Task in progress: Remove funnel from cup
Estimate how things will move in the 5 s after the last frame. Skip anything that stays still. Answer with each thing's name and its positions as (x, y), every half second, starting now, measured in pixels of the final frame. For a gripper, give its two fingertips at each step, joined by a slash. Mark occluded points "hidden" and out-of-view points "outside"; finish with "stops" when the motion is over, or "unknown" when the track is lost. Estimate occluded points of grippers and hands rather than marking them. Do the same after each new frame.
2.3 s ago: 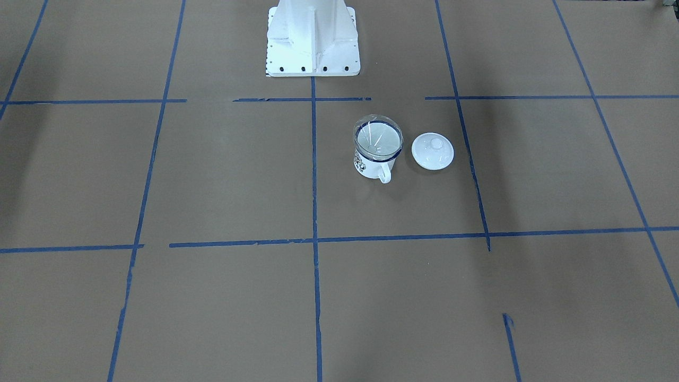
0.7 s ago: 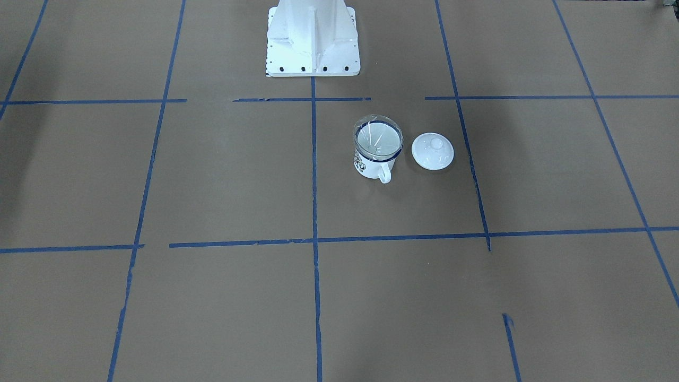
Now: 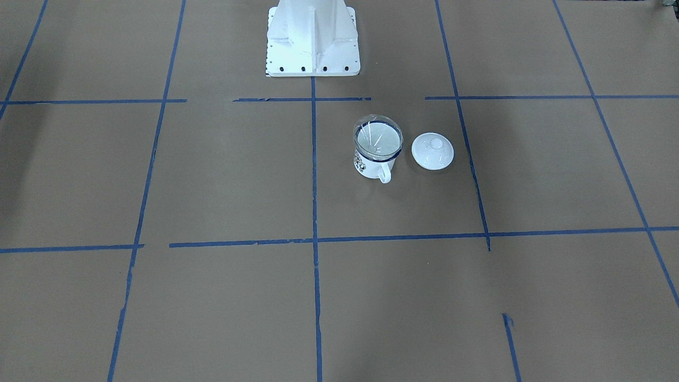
clear plastic funnel: (379, 139) (379, 139) (379, 139) (379, 139) (379, 139) (379, 141) (382, 149) (397, 142) (414, 133) (433, 161) (453, 219)
robot's left gripper: outside/(676, 149) (569, 153)/(533, 155) (448, 141)/(410, 151) (402, 144)/(365, 155) (384, 148)/(347, 157) (377, 150)/(346, 156) (360, 153)/(359, 153) (362, 142)/(361, 142) (376, 120)/(374, 120) (418, 160)/(416, 161) (444, 231)/(443, 232)

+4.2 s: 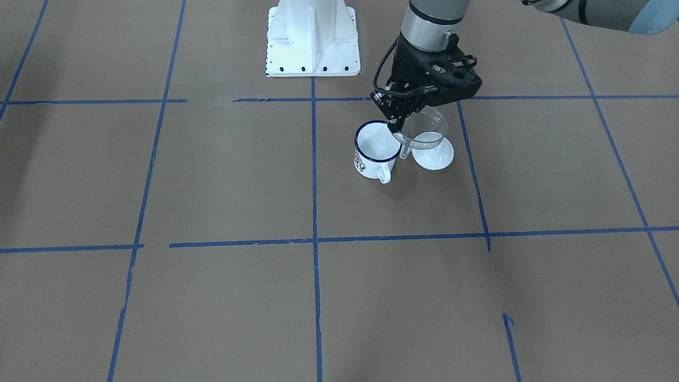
clear plastic funnel: (422, 129) (442, 187) (462, 245) (466, 273) (469, 301) (469, 310) stops
robot's left gripper: (391, 131)/(390, 131) (430, 192)/(428, 192) (460, 265)/(459, 265) (488, 312)/(488, 313) (471, 320)/(471, 321) (464, 311)/(460, 319) (465, 288)/(448, 303) (476, 210)/(444, 223) (490, 138)/(455, 145) (459, 132)/(426, 138) (449, 146)/(418, 152)

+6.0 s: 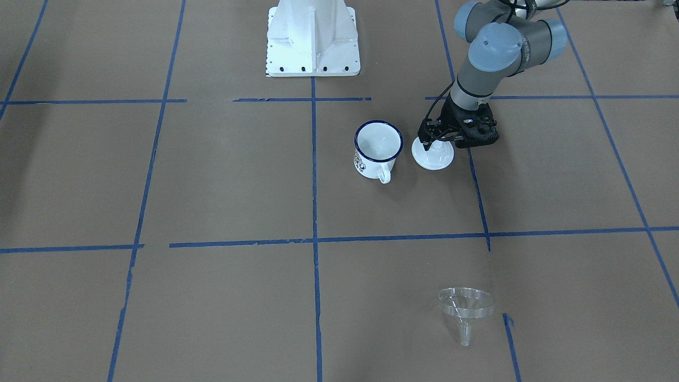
white round lid: (433, 151) (433, 151) (433, 151) (433, 151) (433, 151) (424, 140) (409, 124) (395, 108) (387, 113) (383, 126) (380, 136)
robot's left gripper: (455, 146)/(426, 150) (452, 145)/(424, 149) (450, 145)/(424, 149) (444, 145)/(424, 148) (442, 144)/(423, 146) (439, 143)/(427, 145) (441, 121)/(428, 122) (412, 87)/(398, 90) (388, 111)/(374, 115) (386, 124)/(373, 128) (387, 126)/(373, 130)

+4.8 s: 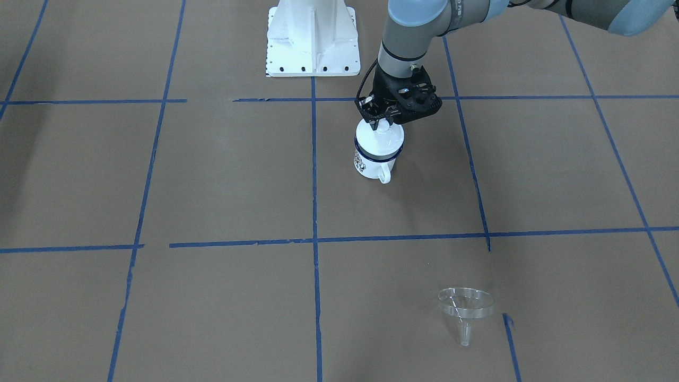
robot's left gripper: (387, 125)/(374, 130) (386, 128)/(373, 132) (386, 131)/(373, 135) (387, 131)/(374, 136) (388, 132)/(374, 136) (390, 130)/(372, 136) (419, 122)/(382, 130) (556, 132)/(511, 133) outside outside outside

